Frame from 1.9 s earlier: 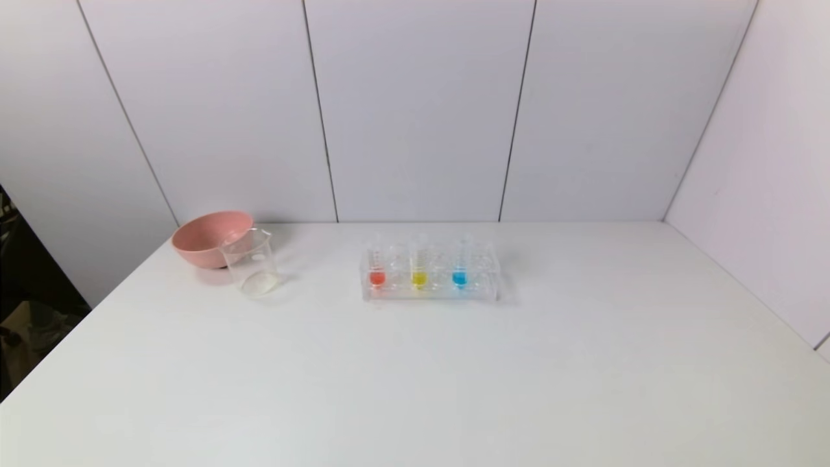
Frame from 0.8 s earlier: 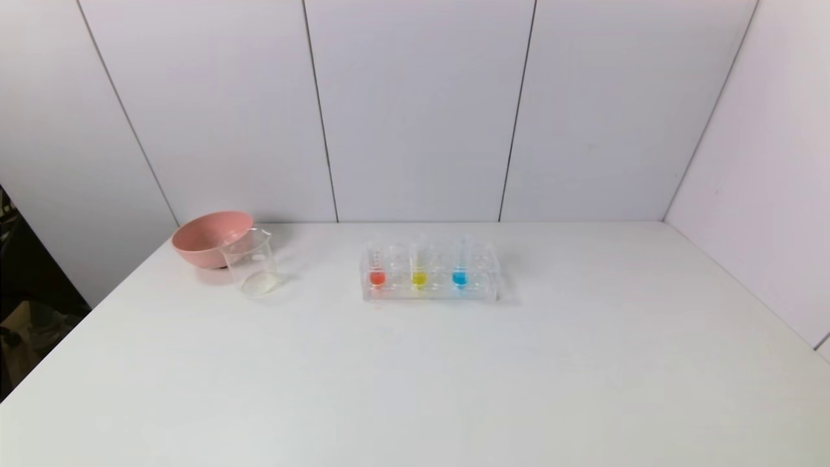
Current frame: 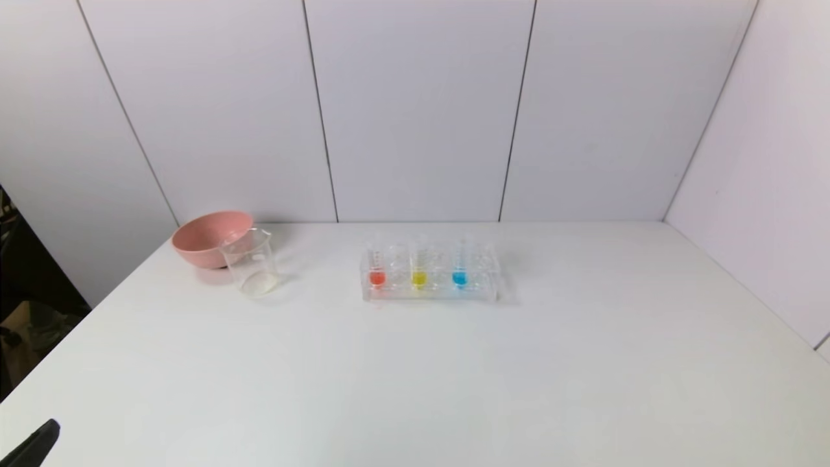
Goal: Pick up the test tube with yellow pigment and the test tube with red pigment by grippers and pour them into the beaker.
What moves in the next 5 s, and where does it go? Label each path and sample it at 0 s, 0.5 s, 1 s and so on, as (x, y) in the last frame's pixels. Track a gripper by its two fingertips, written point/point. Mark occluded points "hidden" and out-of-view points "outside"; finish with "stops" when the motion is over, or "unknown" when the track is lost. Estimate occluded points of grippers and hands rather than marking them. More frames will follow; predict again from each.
test tube with red pigment: (376, 262) (376, 262) (376, 262) (376, 262) (376, 262) (376, 262) (376, 262) (376, 262) (378, 252) (353, 235) (324, 216)
robot's left gripper: outside/(51, 418) (110, 325)/(182, 334) (245, 289)/(308, 301) (315, 267)/(376, 271) (337, 257)/(394, 261) (343, 248)/(397, 252) (346, 247)/(395, 249) (366, 249)/(380, 250) (371, 241)/(383, 243) (367, 218)/(381, 219) (322, 195)/(336, 198)

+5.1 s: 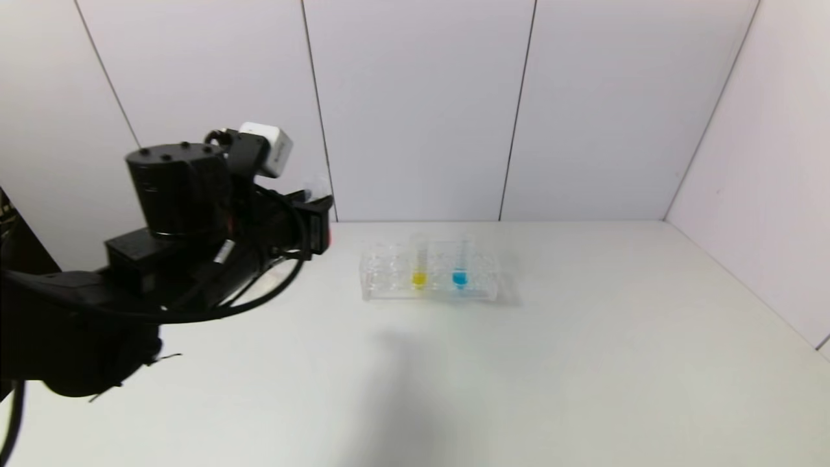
test tube with red pigment: (320, 214) (200, 242) (169, 244) (182, 239) (185, 242) (189, 245) (191, 245) stops
robot's left gripper: (306, 196)/(320, 199) (183, 225)/(196, 228) (165, 228)/(176, 233) (183, 223)/(193, 229) (188, 226)/(196, 232) (198, 224)/(205, 232) (204, 227)/(209, 236) stops

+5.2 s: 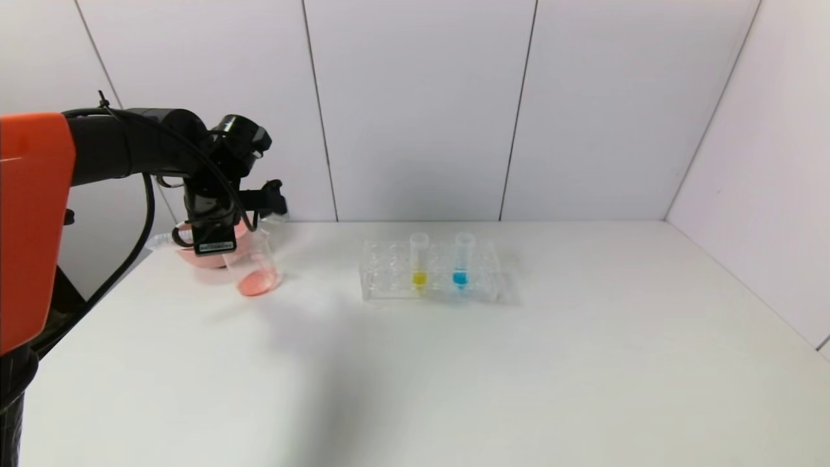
test tube with red pigment: (196, 240) (196, 239) (185, 232) (185, 216) (169, 200) (156, 188) (177, 200) (191, 213) (199, 221) (211, 241) (211, 241)
robot's left gripper: (210, 228)/(211, 240) (212, 228)/(213, 240) (200, 214)/(206, 224) (178, 192)/(191, 195) (167, 193)/(182, 194) (146, 169)/(161, 168) (160, 179)/(174, 178) (172, 194)/(185, 192) (170, 195)/(200, 192) (156, 194)/(213, 188) (169, 211)/(227, 212)

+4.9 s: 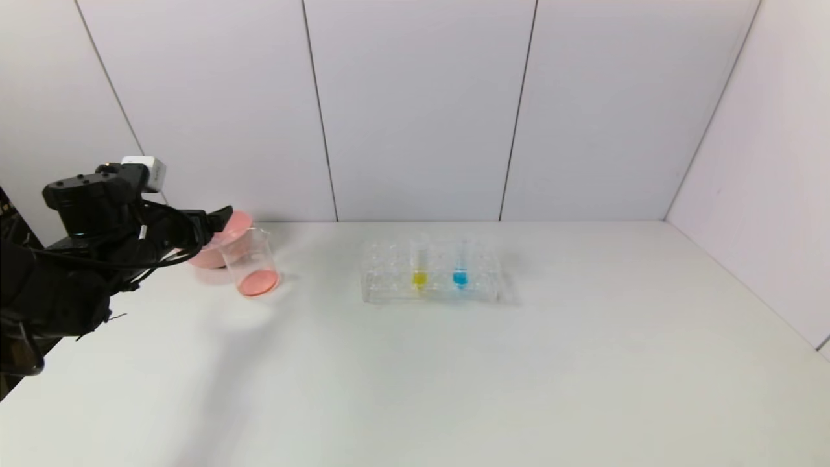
robot's left gripper: (166, 209)/(224, 209) (216, 253)/(270, 270) (300, 291)/(364, 321) (369, 274)/(440, 287) (393, 260)/(454, 262) (388, 251)/(445, 251) (391, 248)/(442, 248) (409, 246)/(423, 246) (410, 241)/(422, 241) (409, 206)/(422, 206) (395, 184)/(409, 185)

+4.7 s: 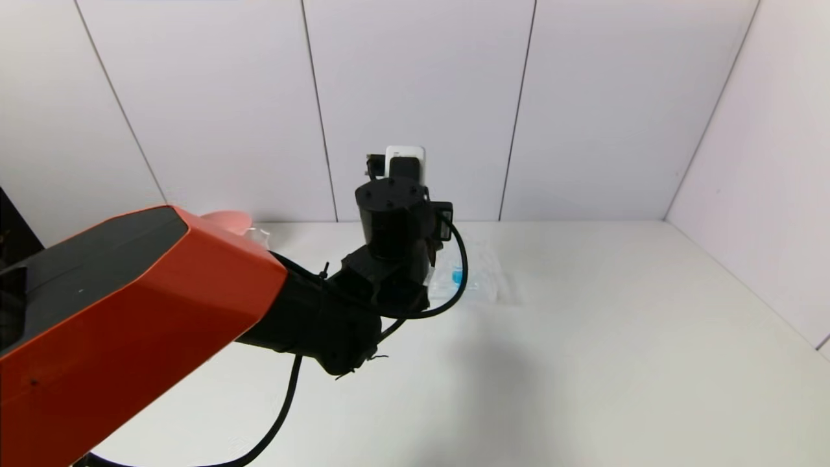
test tube with yellow pigment: hidden (350, 208) (222, 223) (188, 229) (177, 236) (189, 241) (189, 242) (190, 242) (196, 240) (192, 243) (188, 246)
robot's left gripper: (407, 189)/(420, 190) (353, 185)/(367, 186) (197, 199)/(209, 201) (144, 207)/(155, 210) (180, 215)/(188, 219) (195, 217)/(202, 223) (197, 222)/(203, 229) (203, 222)/(209, 230) (212, 222)/(217, 232) (209, 223)/(213, 234) (206, 231)/(209, 242)

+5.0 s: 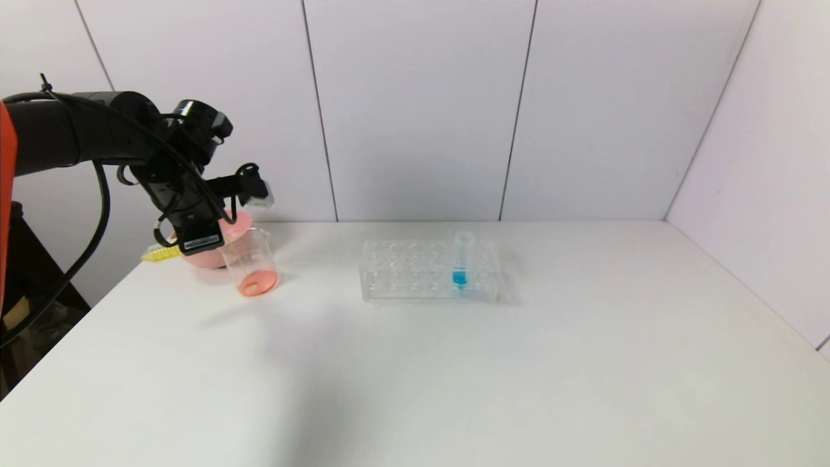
test tube with yellow pigment: (188, 246) (189, 241) (189, 235) (191, 232) (195, 234) (192, 229) (181, 210) (172, 194) (202, 211) (207, 219) (203, 229)
robot's left gripper: (206, 231)/(209, 242) (212, 228)/(215, 239) (205, 218)/(208, 229) (209, 219)/(211, 231) (212, 220)/(216, 231) (195, 204)/(207, 209) (164, 182)/(179, 181) (155, 169)/(170, 167) (185, 194)/(198, 192) (184, 200)/(205, 196) (145, 174)/(204, 159)

